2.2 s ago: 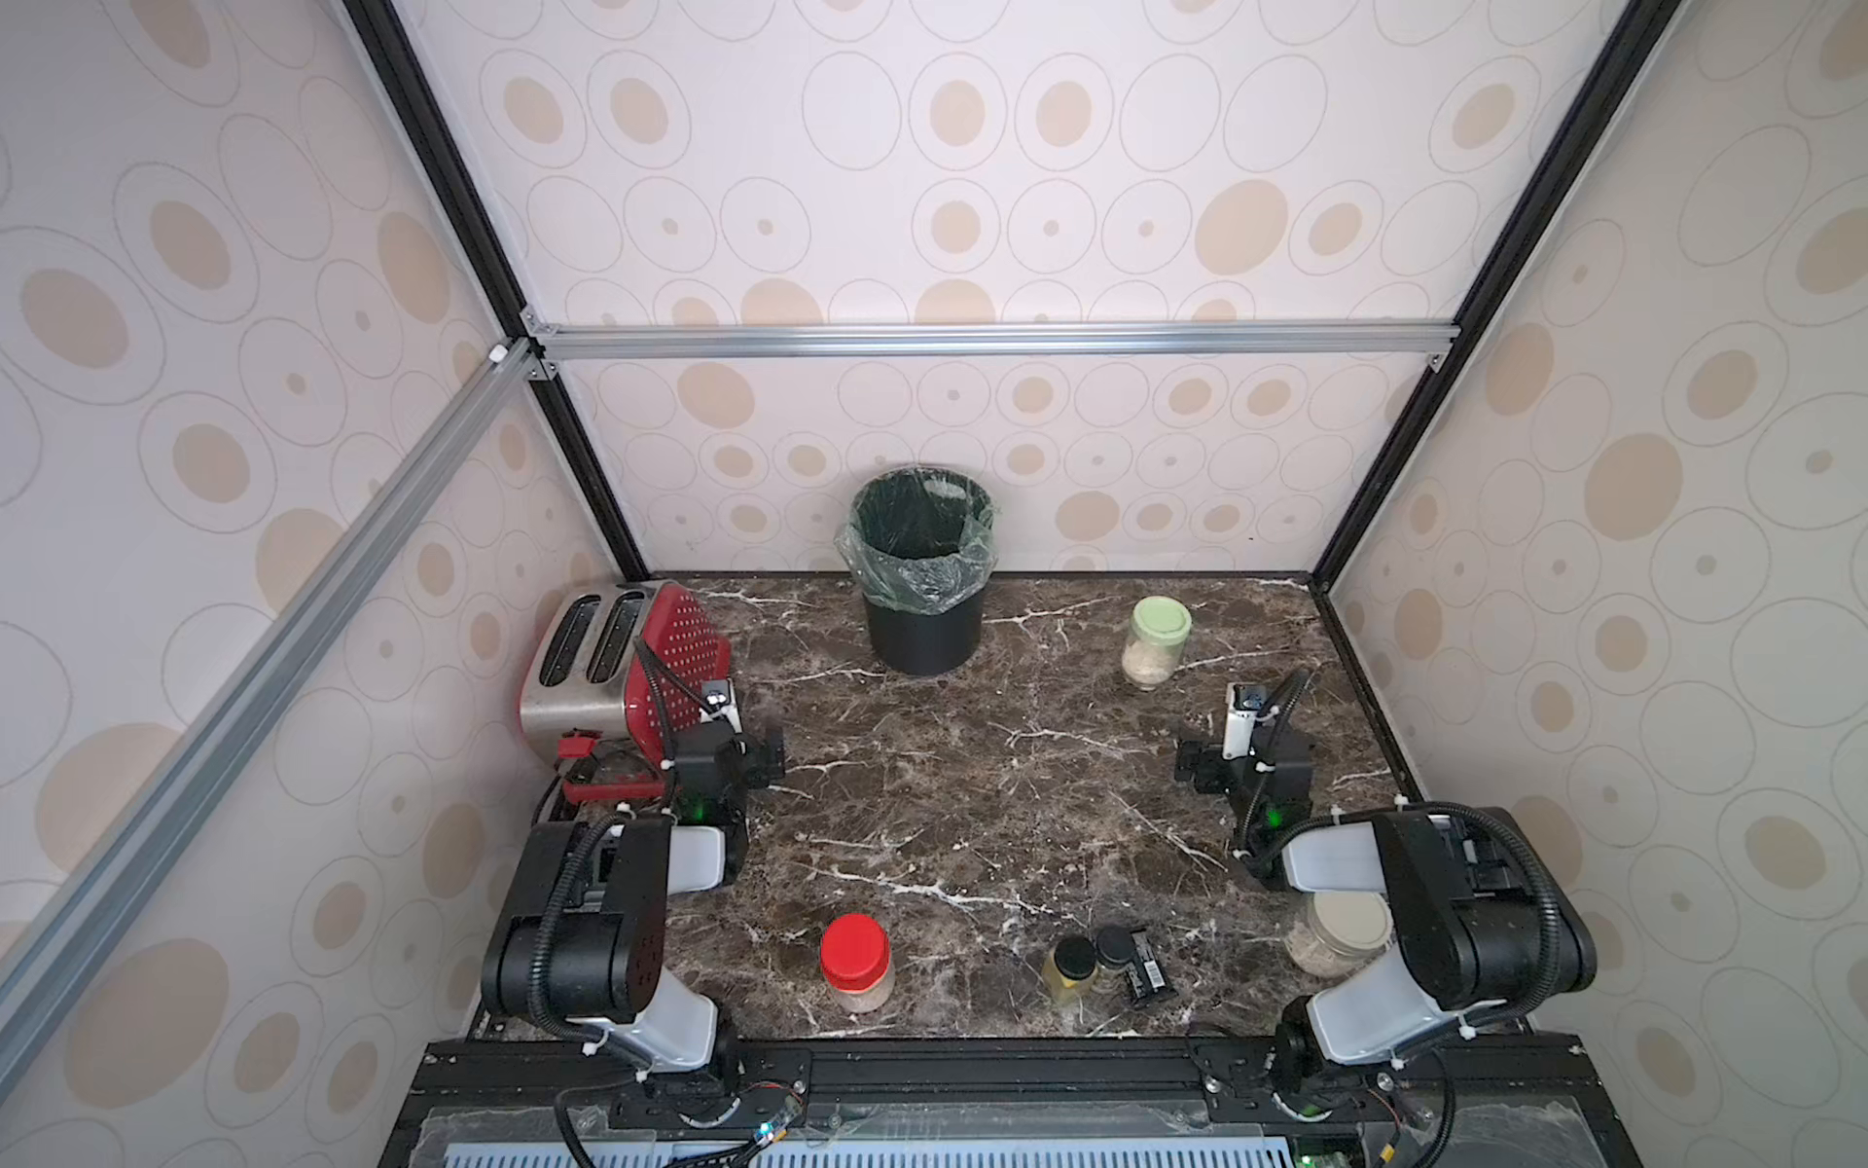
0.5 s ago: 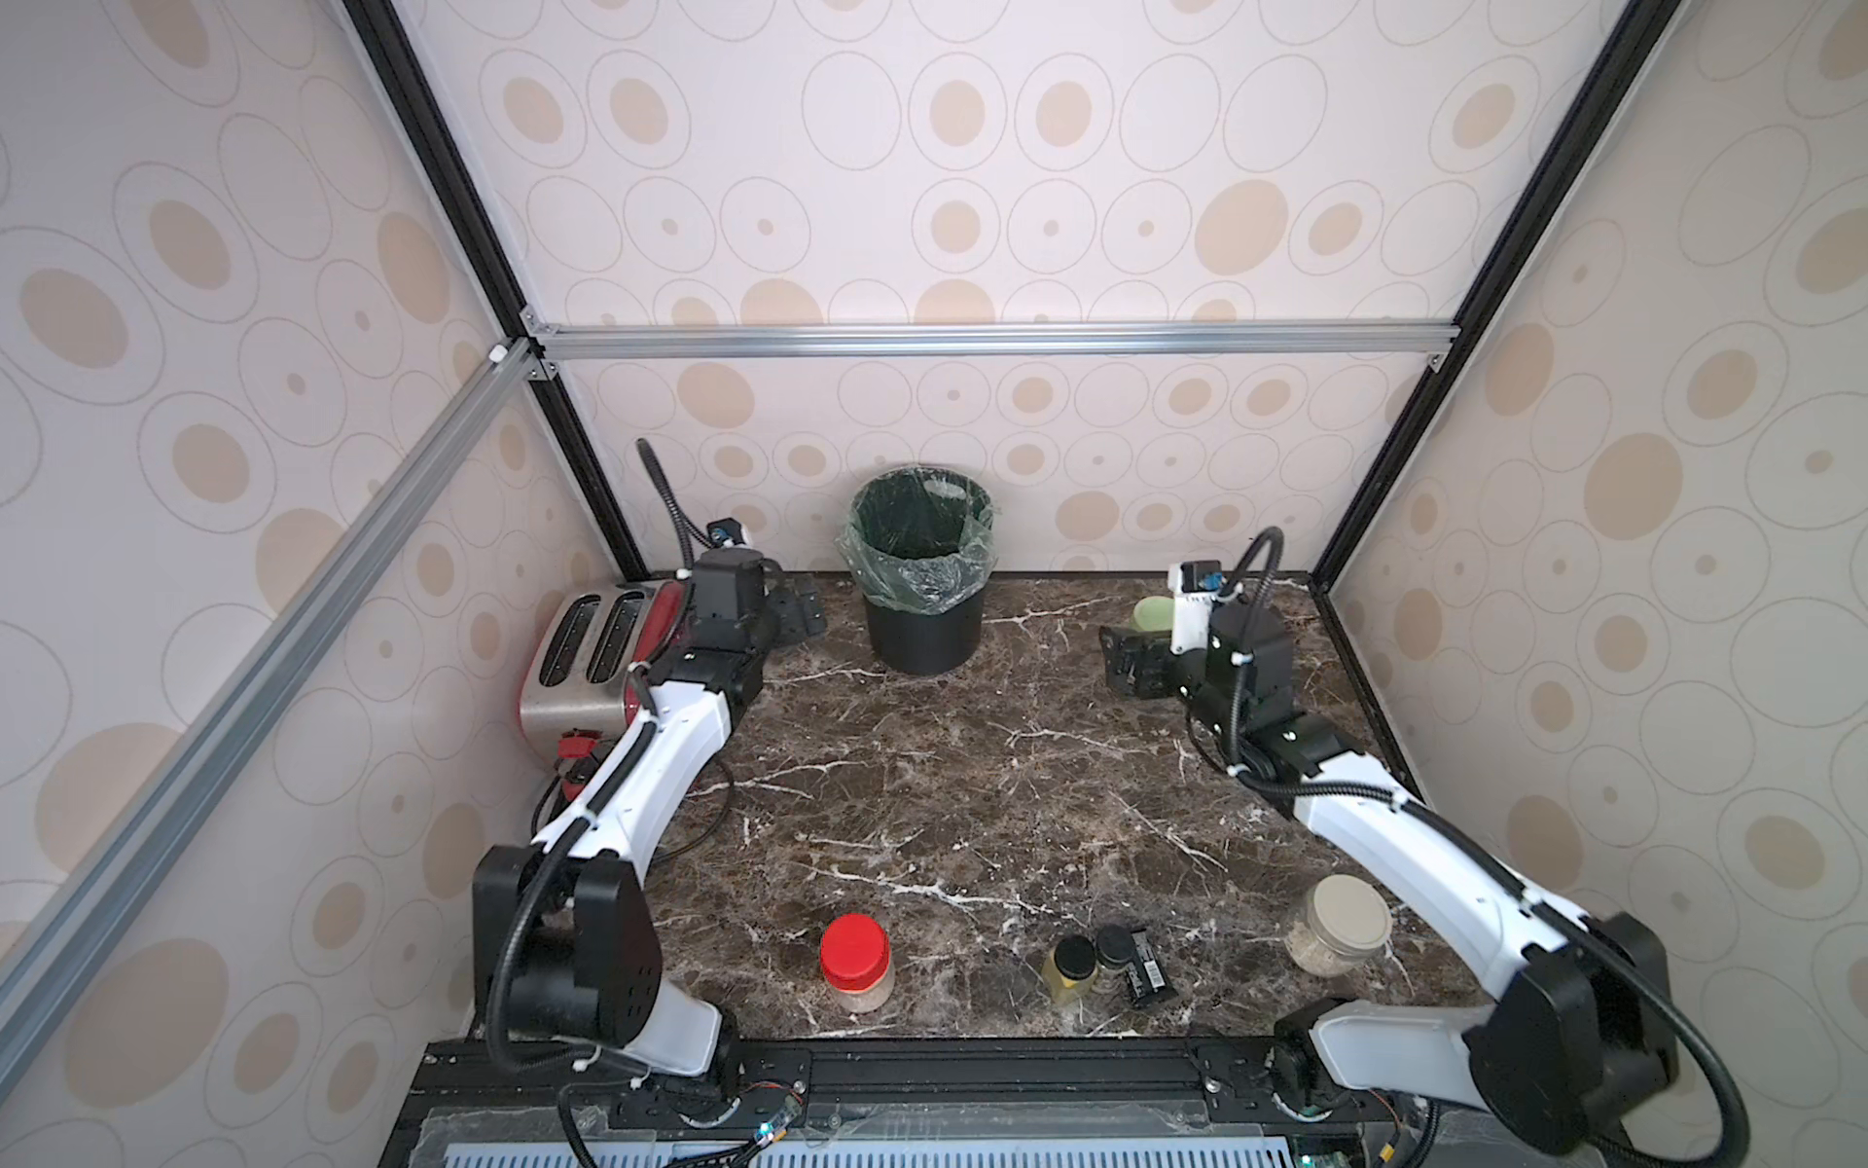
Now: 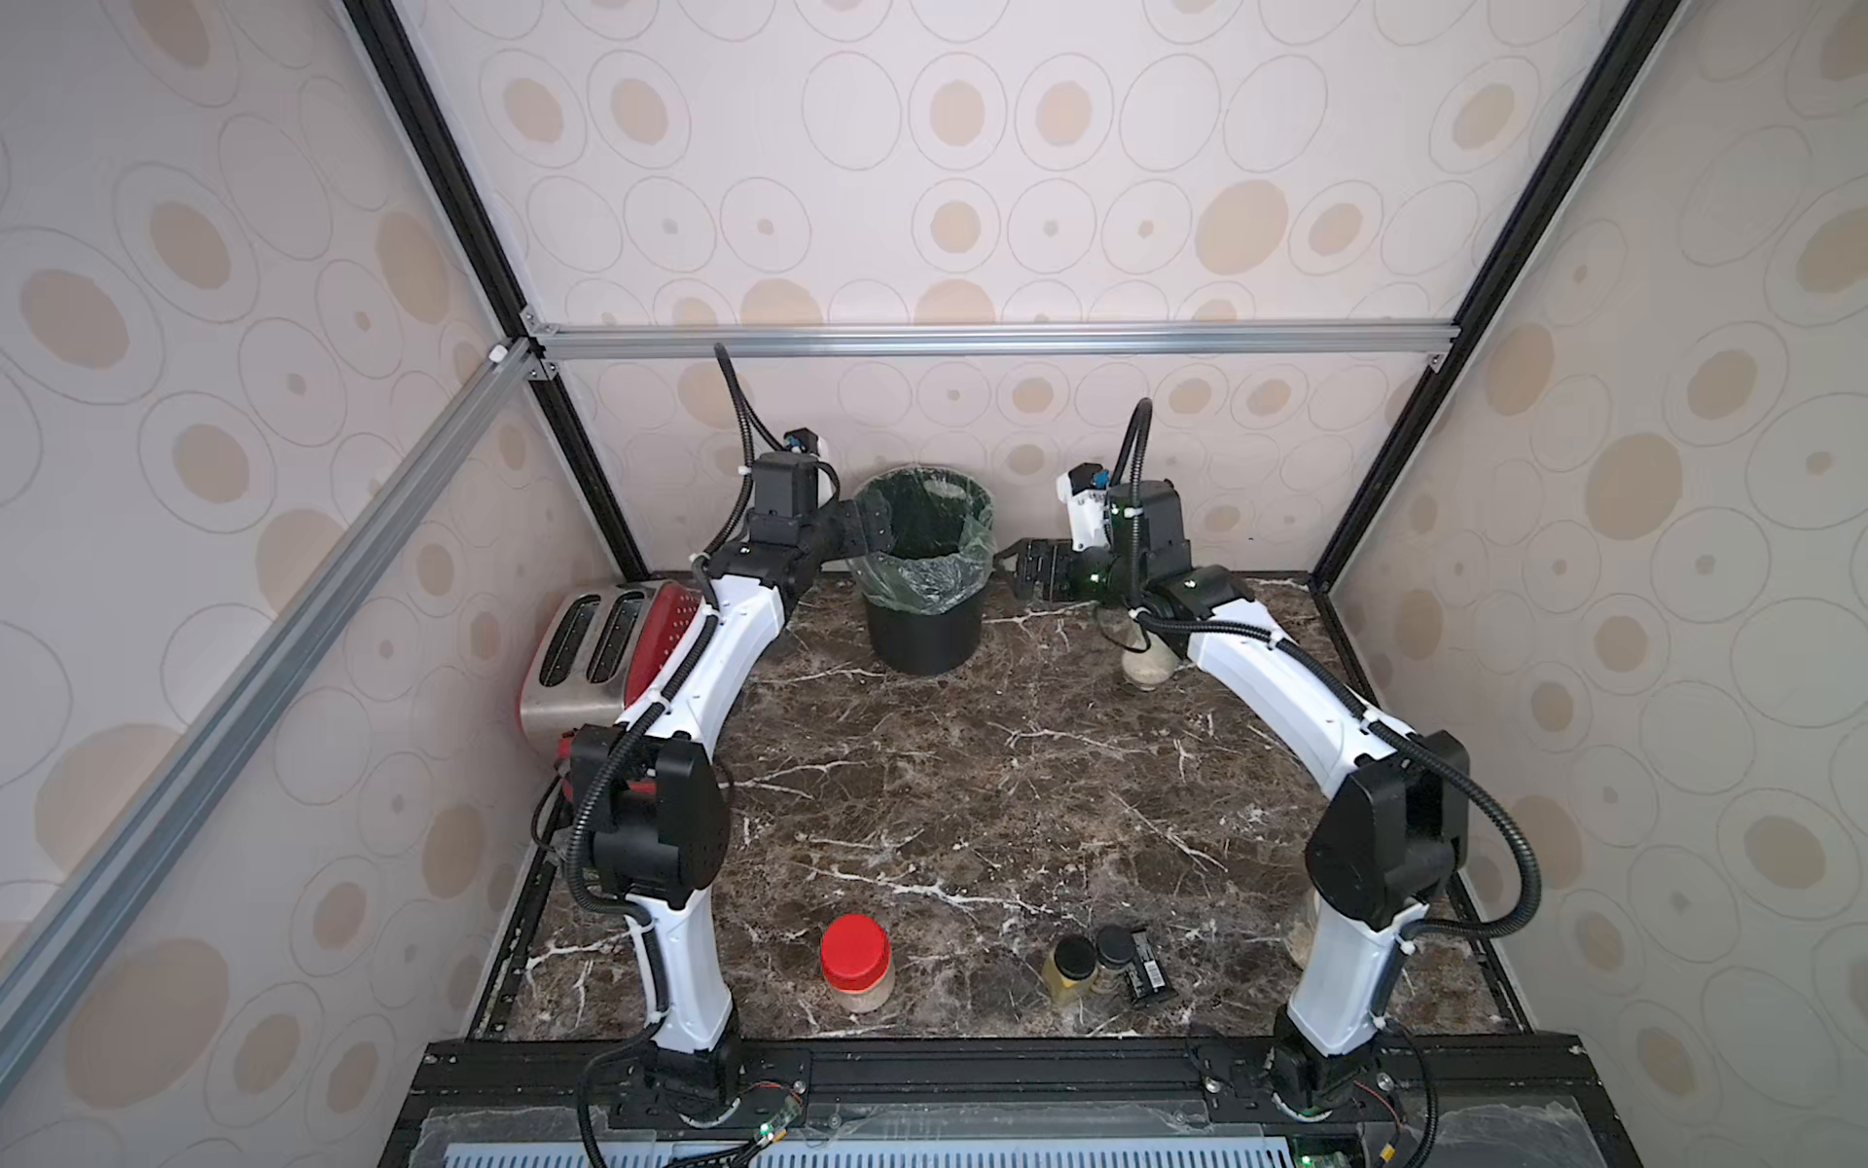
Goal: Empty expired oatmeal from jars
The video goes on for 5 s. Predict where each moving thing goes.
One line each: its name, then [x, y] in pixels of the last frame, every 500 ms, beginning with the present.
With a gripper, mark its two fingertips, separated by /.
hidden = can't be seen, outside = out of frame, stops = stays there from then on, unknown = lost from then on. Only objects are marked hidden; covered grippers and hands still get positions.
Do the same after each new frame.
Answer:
black bin with green liner: [919, 569] [919, 569] [919, 569] [929, 578] [938, 586] [945, 593] [942, 596] [938, 598] [940, 619] [943, 636] [944, 641]
robot's left gripper: [817, 520]/[884, 507] [830, 494]/[888, 476] [851, 494]/[900, 475] [886, 507]/[934, 491] [888, 518]/[937, 502] [876, 543]/[929, 527] [867, 500]/[923, 486] [892, 524]/[943, 510] [896, 542]/[947, 527] [885, 556]/[942, 545] [824, 581]/[895, 572]
robot's right gripper: [995, 557]/[1052, 553] [981, 505]/[1032, 521] [969, 508]/[1012, 525] [965, 514]/[1009, 528] [974, 536]/[1019, 551] [985, 548]/[1033, 560] [983, 498]/[1030, 511] [977, 526]/[1008, 535] [986, 549]/[1015, 559] [993, 580]/[1028, 590] [1066, 600]/[1130, 606]

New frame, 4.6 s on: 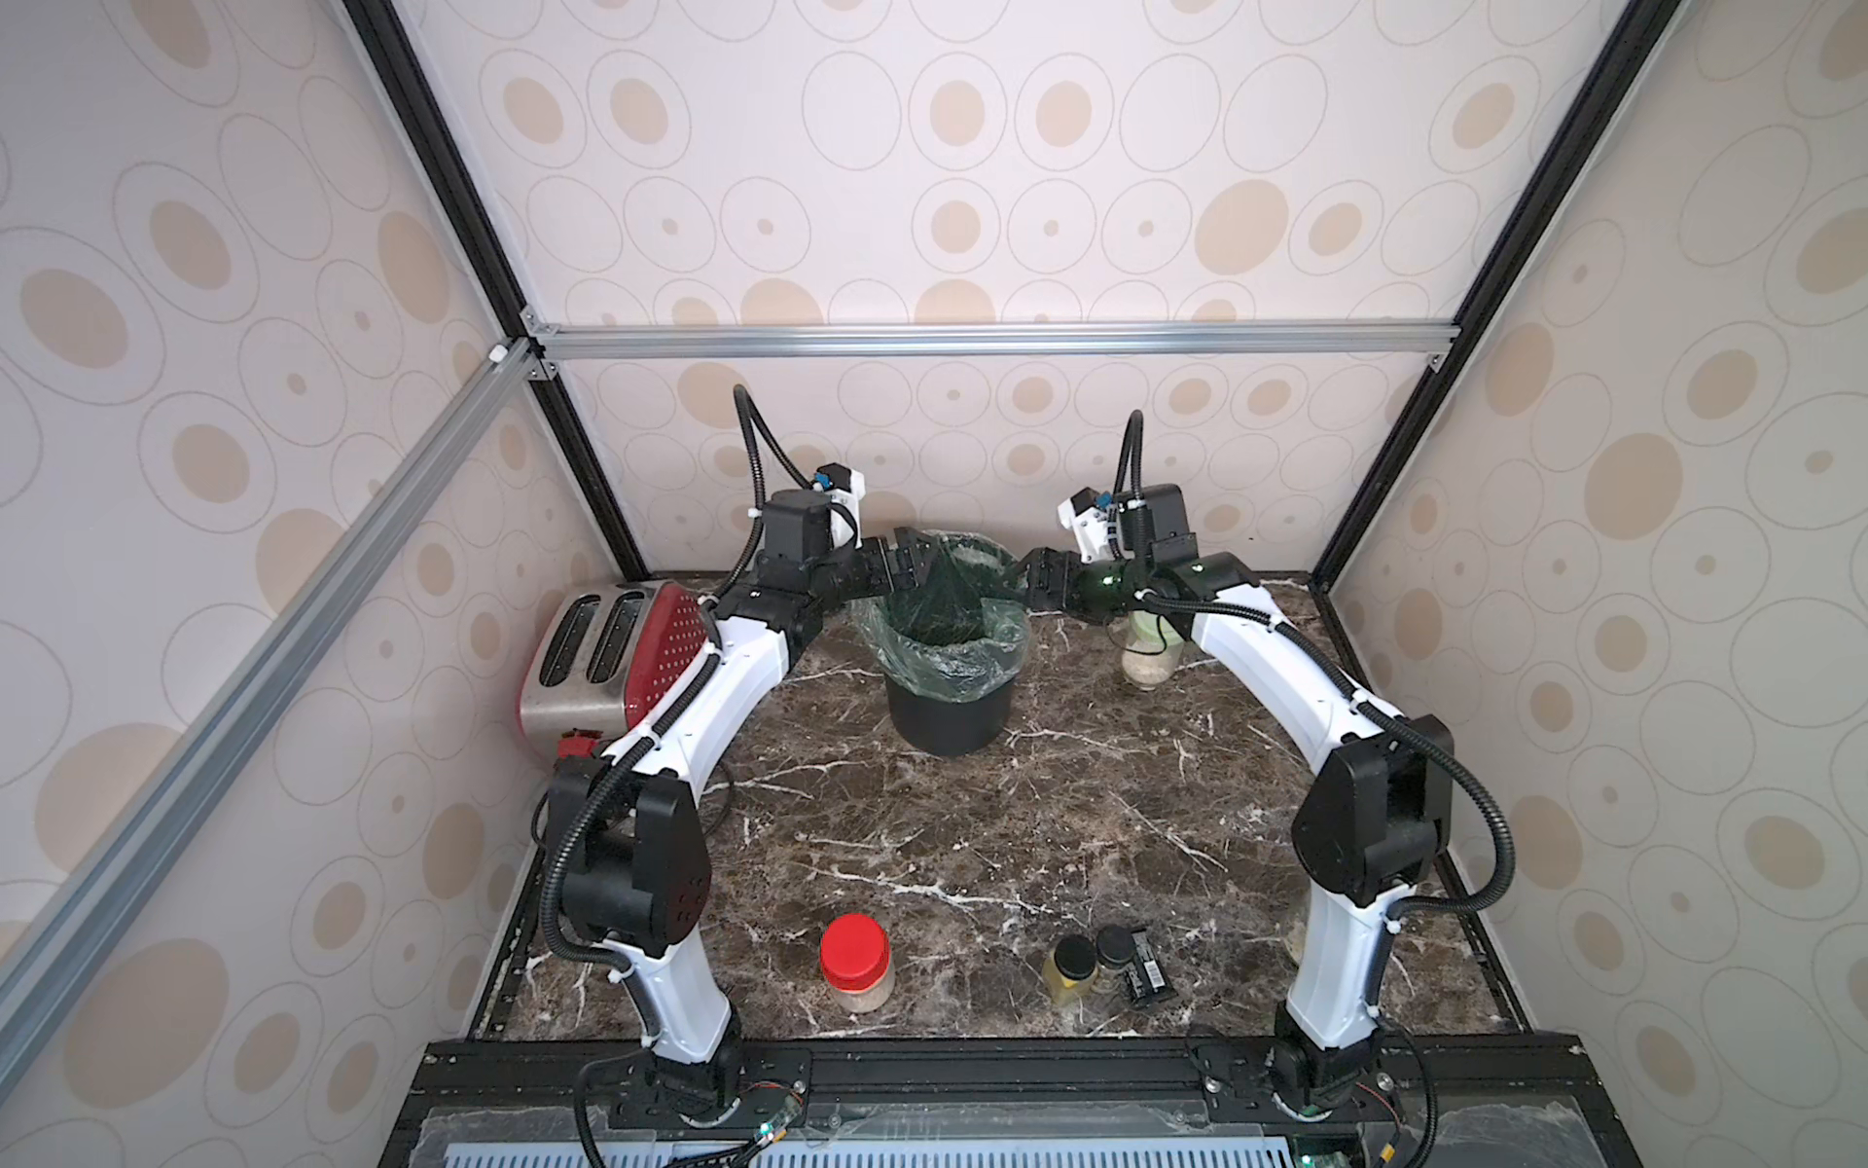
oatmeal jar with green lid: [1156, 639] [1156, 639] [1156, 639] [1156, 639] [1156, 639] [1156, 639] [1158, 662] [1118, 718] [1070, 737] [1041, 726] [1036, 721]
robot's left gripper: [875, 553]/[936, 544] [825, 617]/[898, 609] [864, 659]/[935, 660] [881, 663]/[948, 664] [884, 663]/[951, 664] [884, 658]/[952, 659] [882, 656]/[951, 659] [940, 703]/[1010, 740] [983, 714]/[1046, 771] [1003, 699]/[1060, 756] [1002, 692]/[1056, 750]
robot's right gripper: [1000, 582]/[1046, 593] [1088, 633]/[1157, 635] [1139, 635]/[1210, 633] [1128, 614]/[1194, 613] [1134, 631]/[1190, 628] [1134, 629]/[1192, 627] [1133, 631]/[1185, 633] [1113, 684]/[1167, 686] [1036, 725]/[1079, 724] [1023, 710]/[1061, 710] [1021, 705]/[1059, 705]

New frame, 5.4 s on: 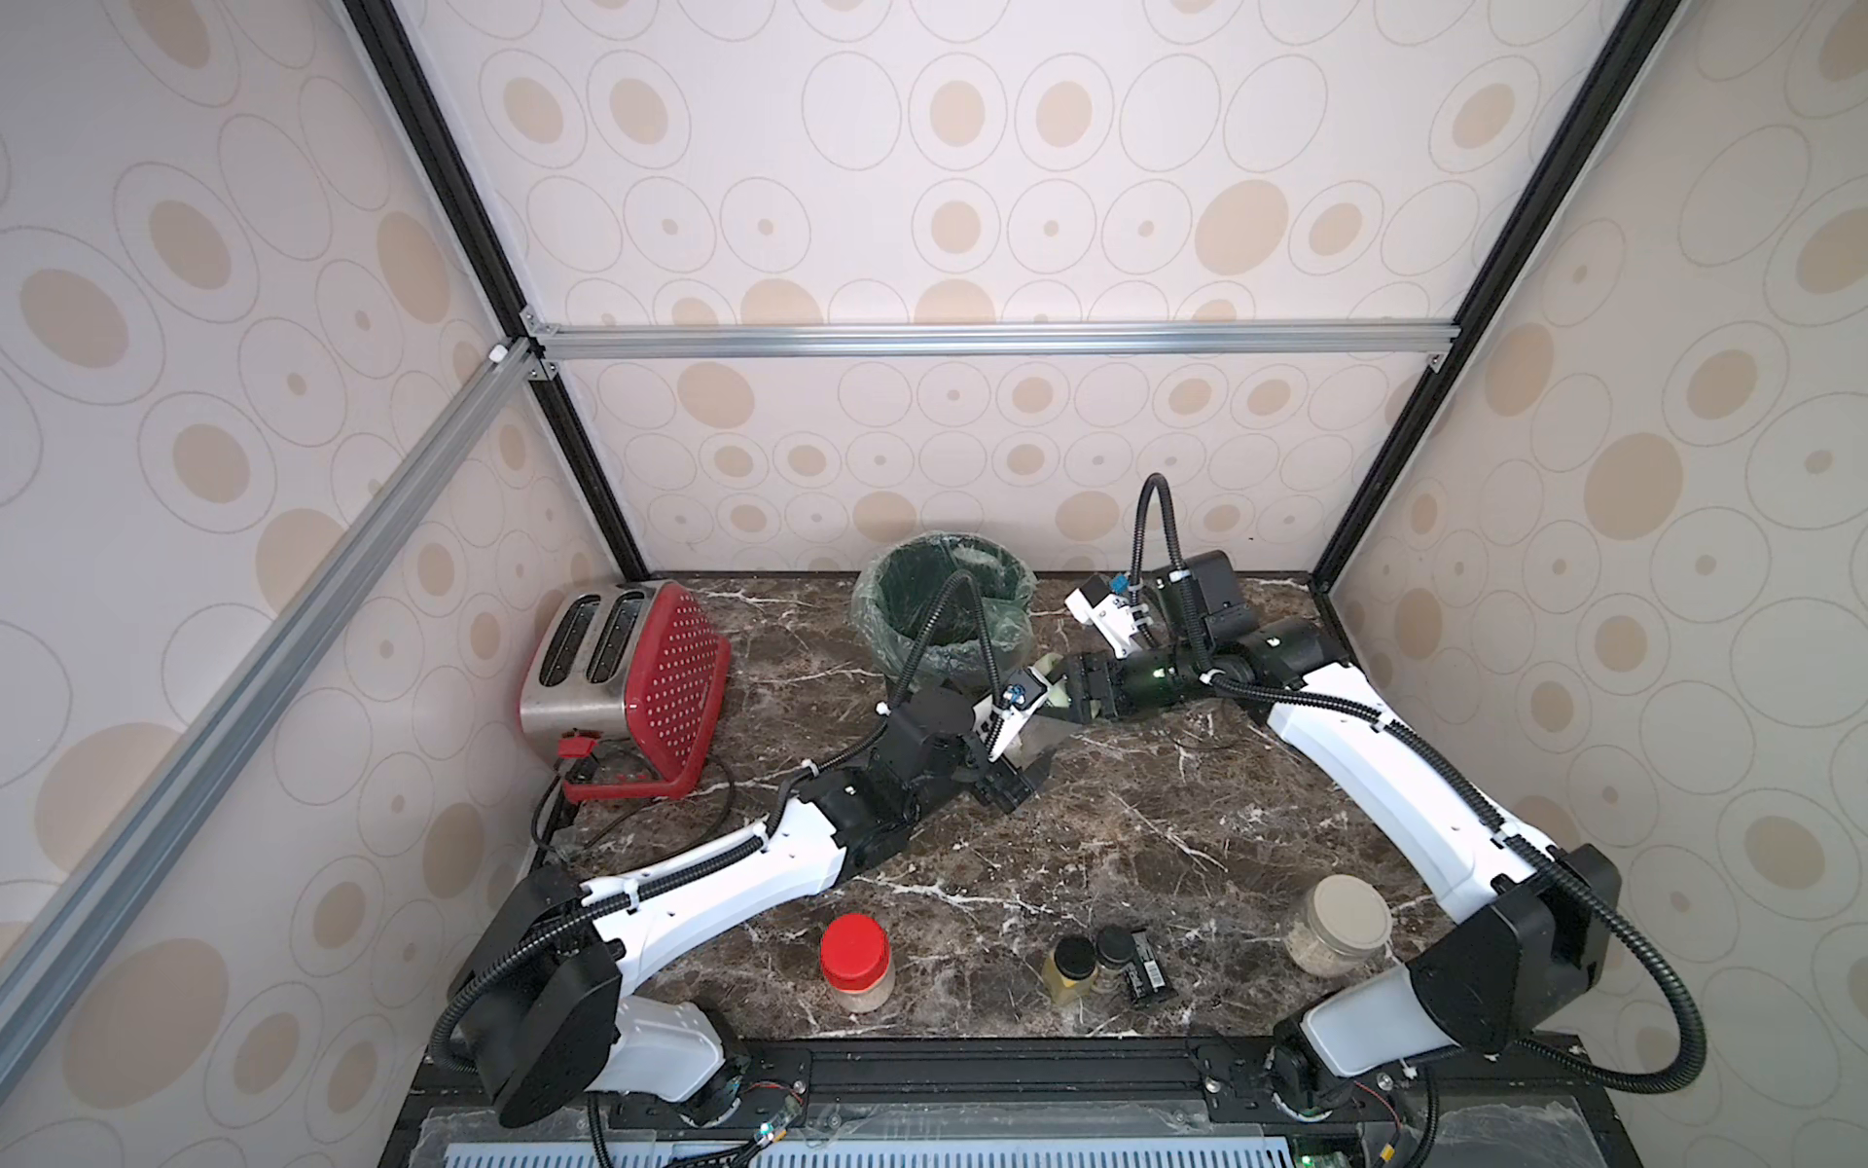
robot's right gripper: [1021, 702]/[1057, 701] [1018, 699]/[1052, 697] [1021, 677]/[1063, 675] [1014, 670]/[1051, 675] [1010, 672]/[1038, 676] [1023, 690]/[1036, 665] [1053, 657]/[1078, 633] [1030, 636]/[1077, 644] [1007, 659]/[1056, 665] [1007, 665]/[1042, 660] [1022, 691]/[1030, 640]

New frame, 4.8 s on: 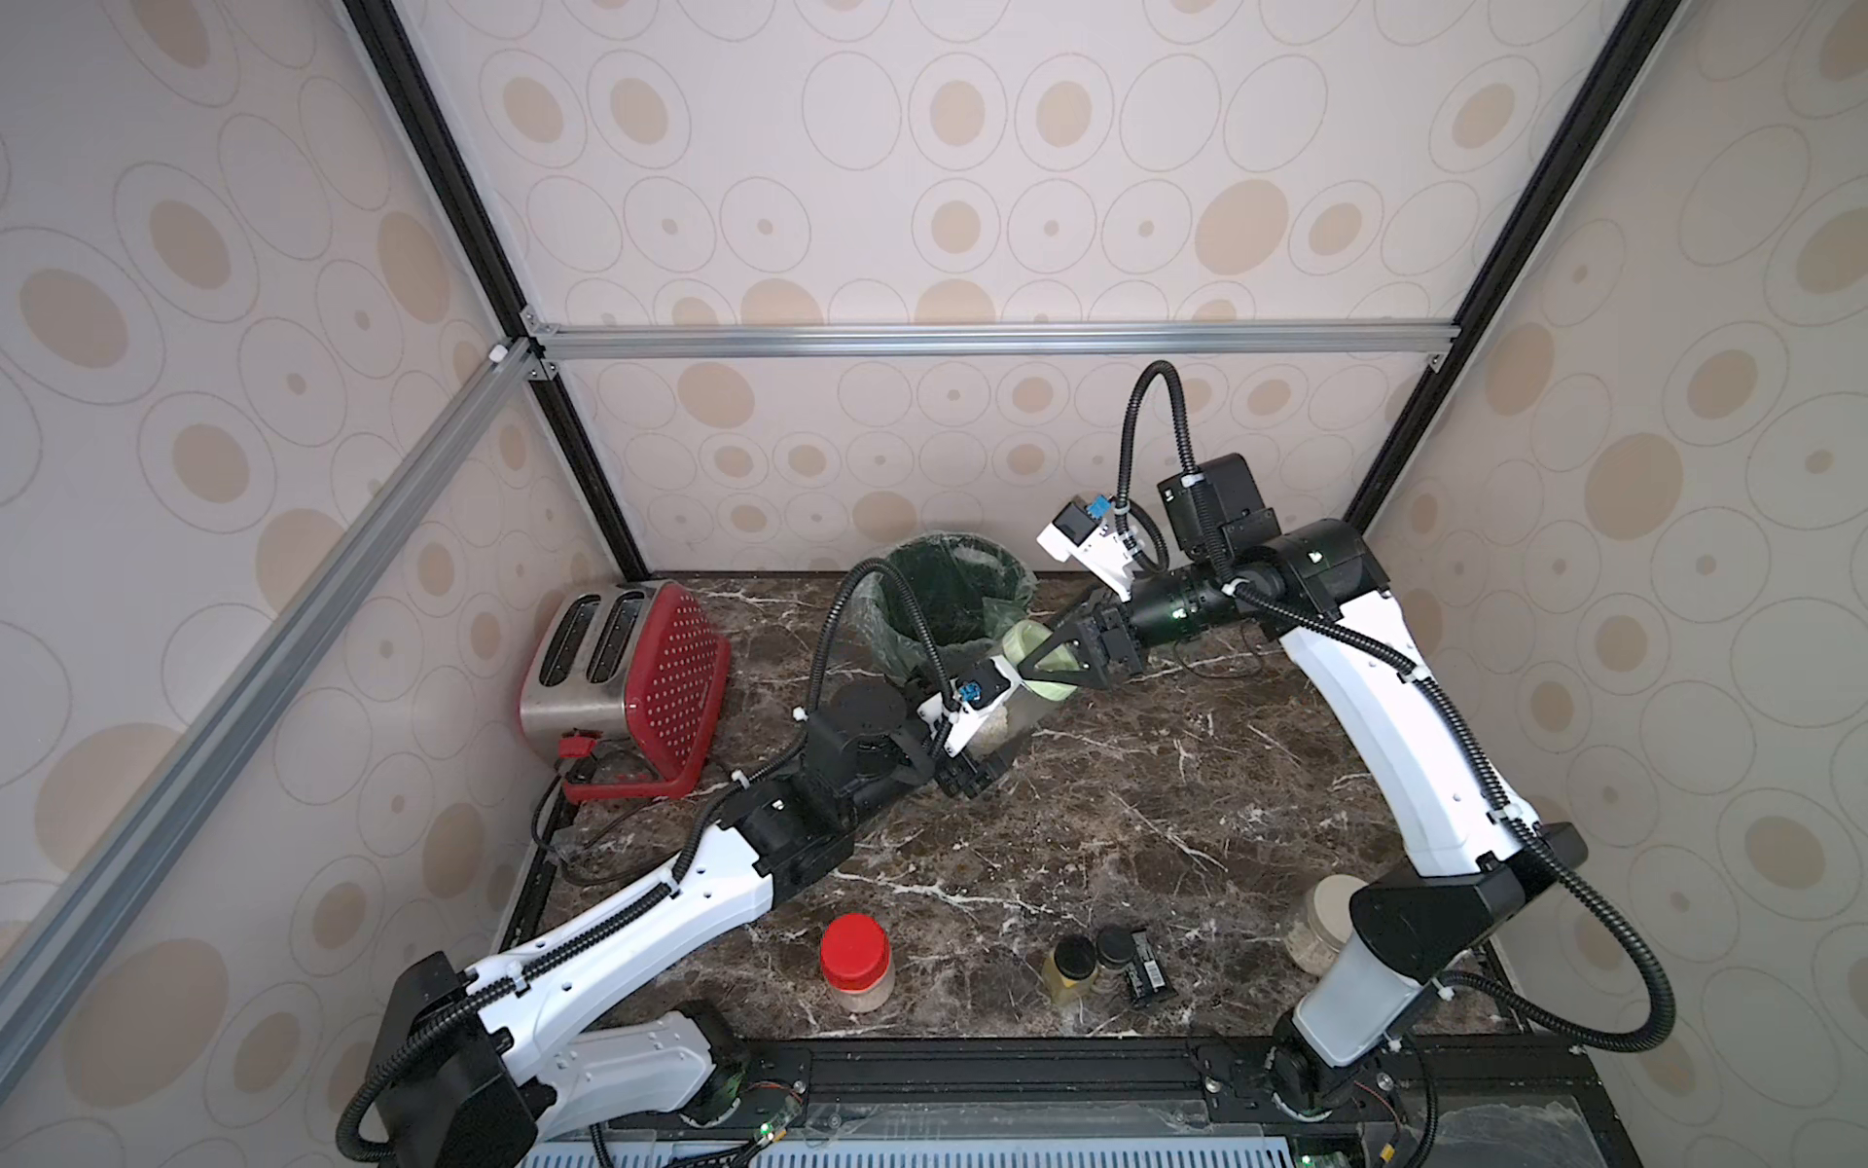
robot's right gripper: [1010, 670]/[1028, 637] [1027, 674]/[1043, 627] [1024, 628]/[1078, 627] [1005, 646]/[1063, 643] [1008, 664]/[1052, 652] [1012, 695]/[1034, 637] [1022, 666]/[1064, 613] [1037, 649]/[1100, 639] [1015, 652]/[1080, 645] [1006, 661]/[1061, 656] [1008, 678]/[1047, 648]

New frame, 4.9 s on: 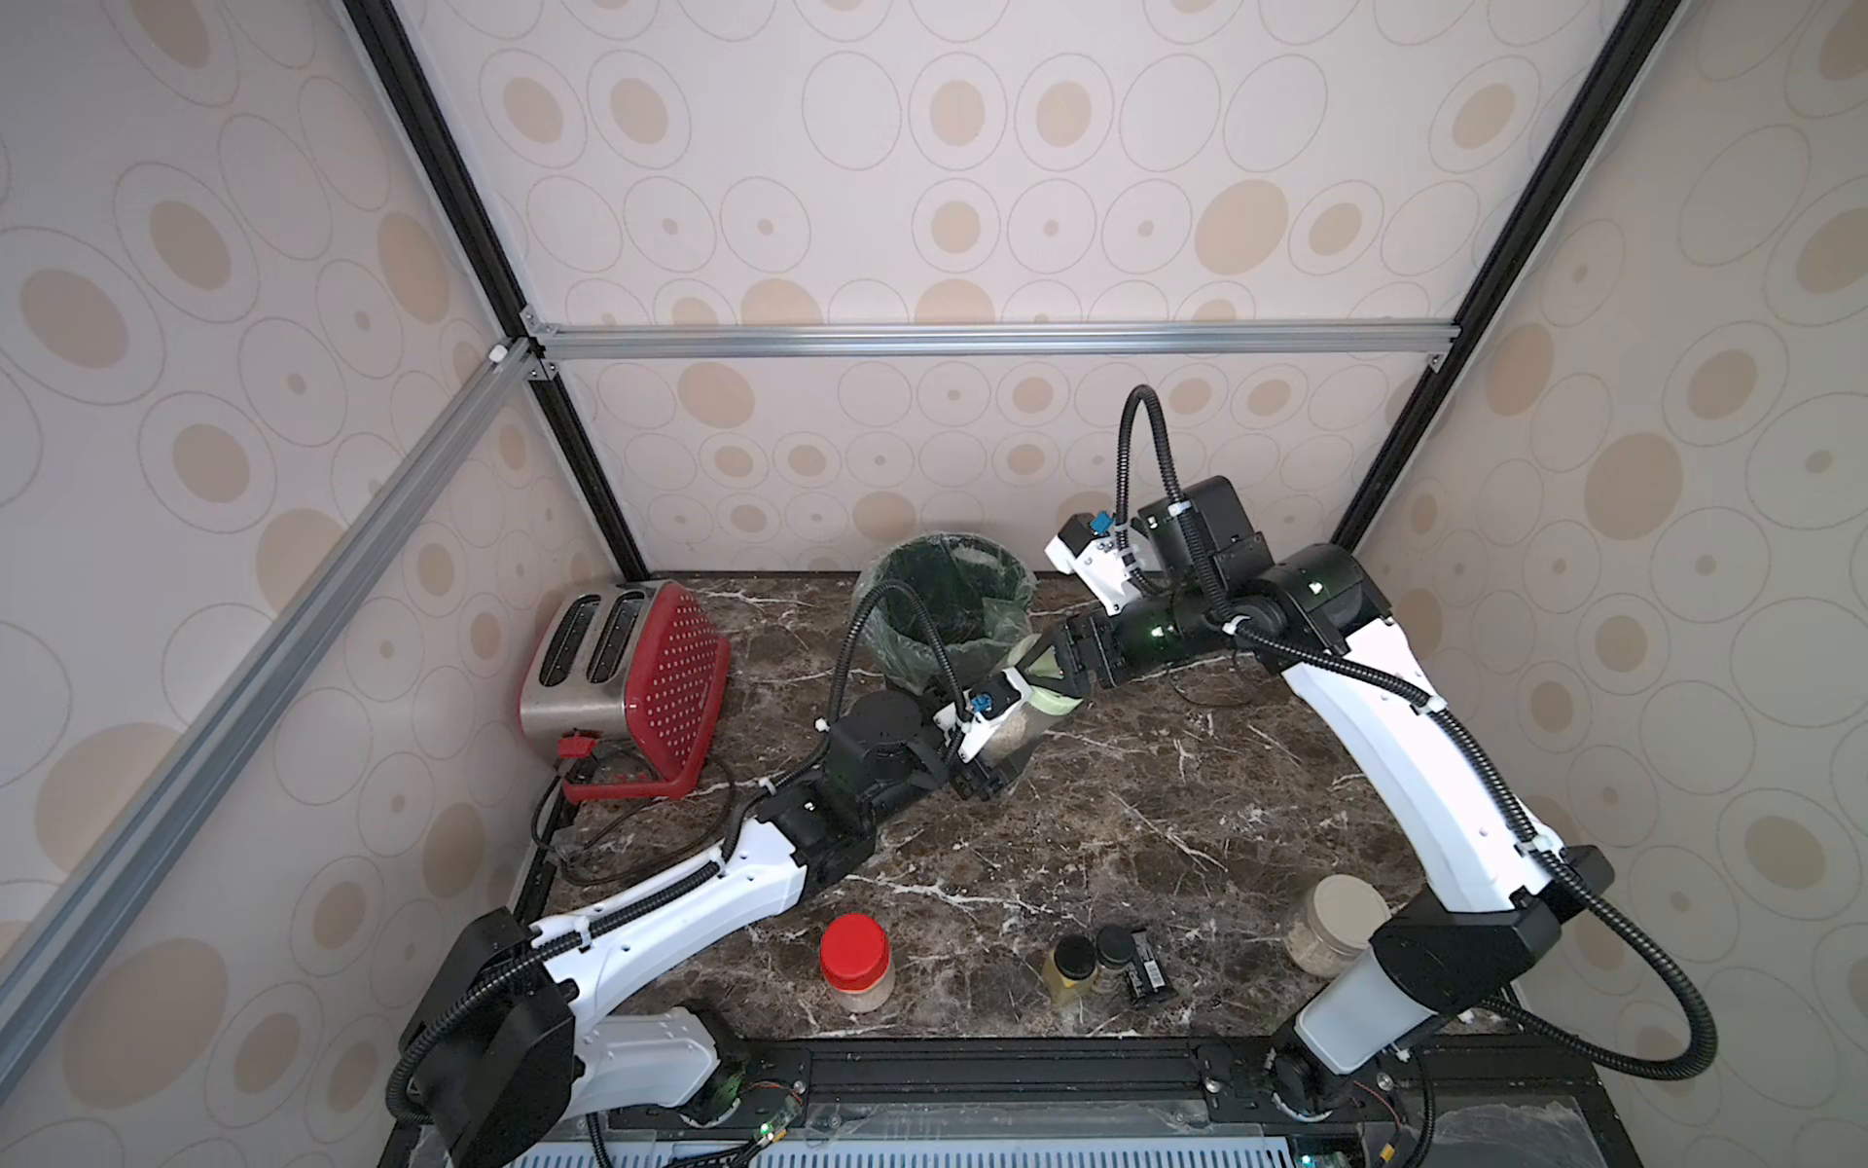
robot's right gripper: [1007, 672]/[1052, 653] [1021, 698]/[1040, 641] [1017, 640]/[1072, 623] [1002, 645]/[1068, 639] [997, 668]/[1061, 658] [1001, 681]/[1040, 650] [1032, 698]/[1040, 631] [1030, 602]/[1090, 586] [1007, 654]/[1073, 638] [1006, 666]/[1072, 648] [1008, 669]/[1056, 651]

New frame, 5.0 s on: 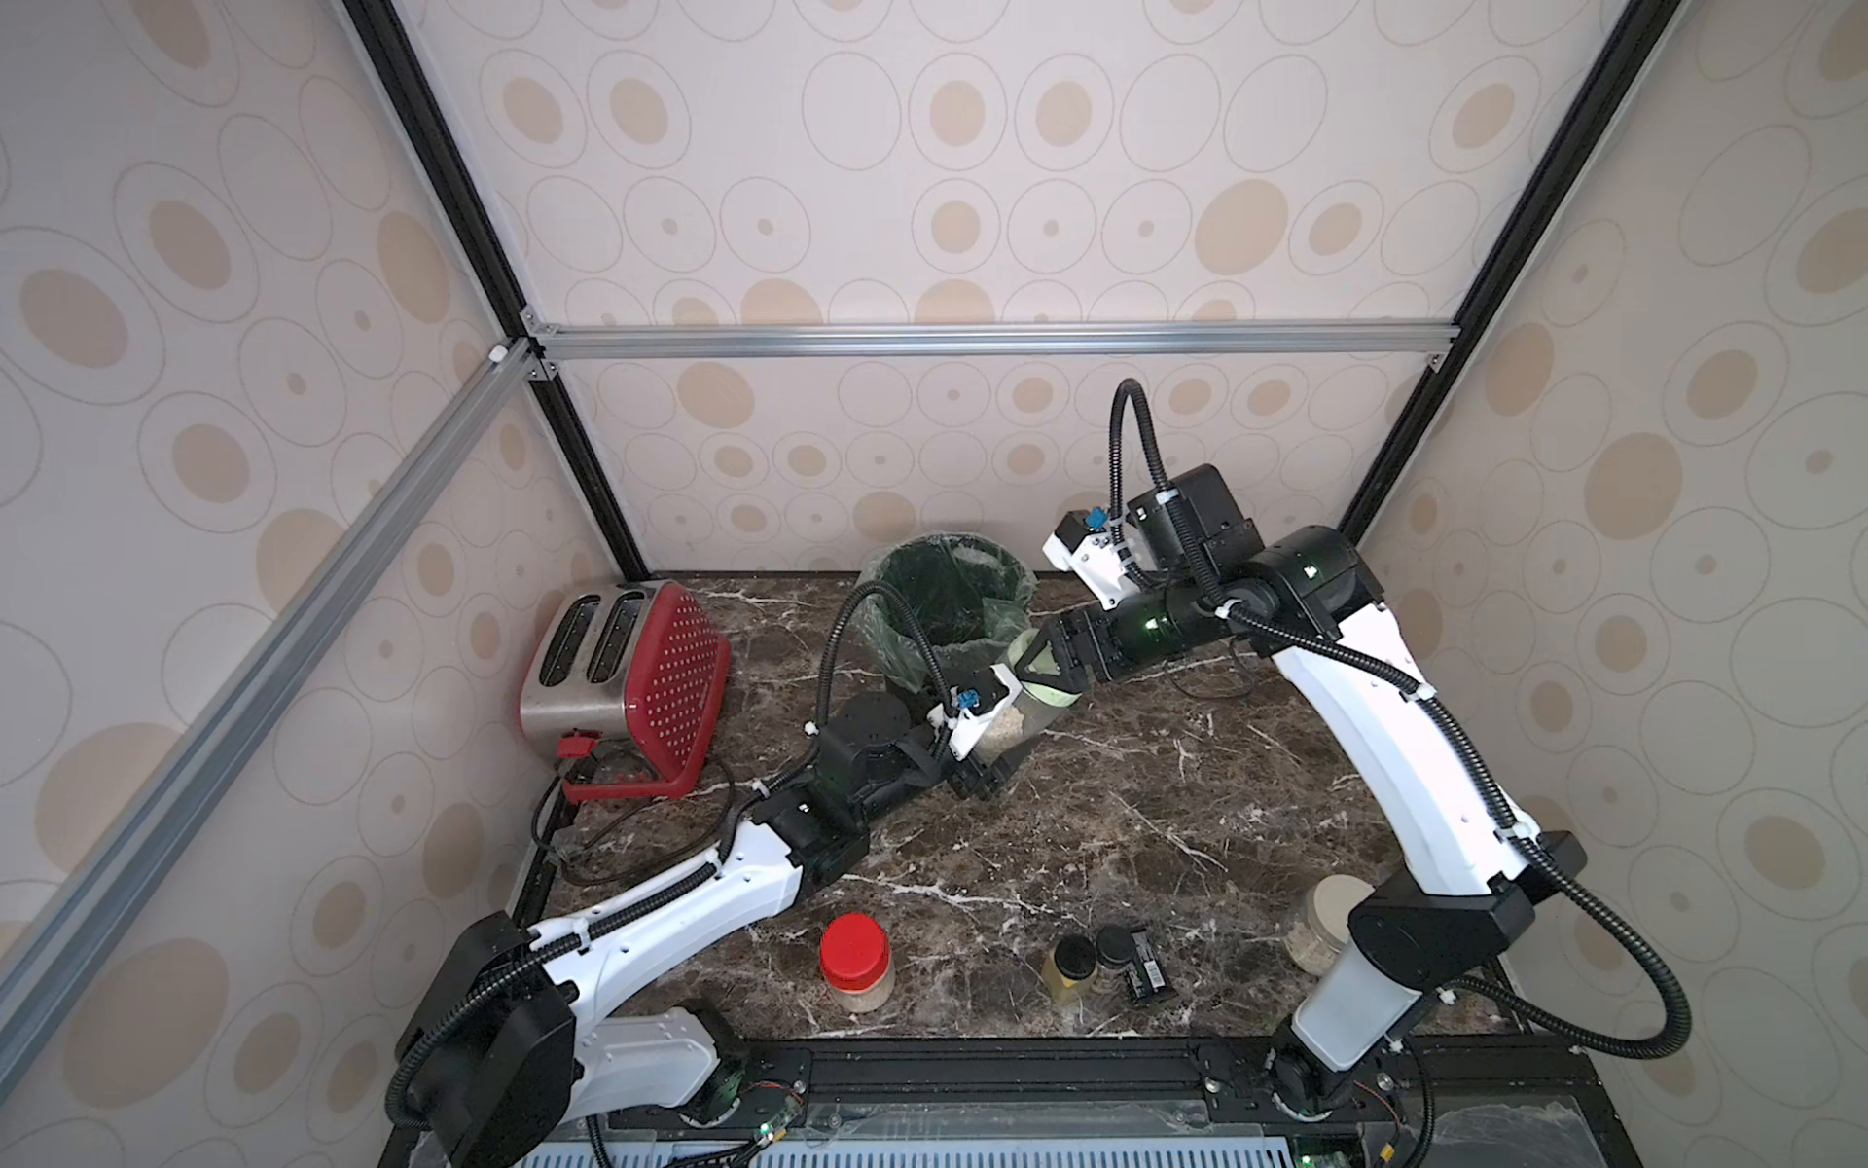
robot's right gripper: [1008, 669]/[1056, 651] [1025, 675]/[1045, 625] [1028, 603]/[1080, 581] [1015, 648]/[1073, 644] [1012, 663]/[1057, 658] [1022, 672]/[1041, 633] [1040, 693]/[1036, 631] [1040, 689]/[1030, 622] [1041, 698]/[1025, 612] [1037, 577]/[1085, 536] [1043, 638]/[1099, 631]

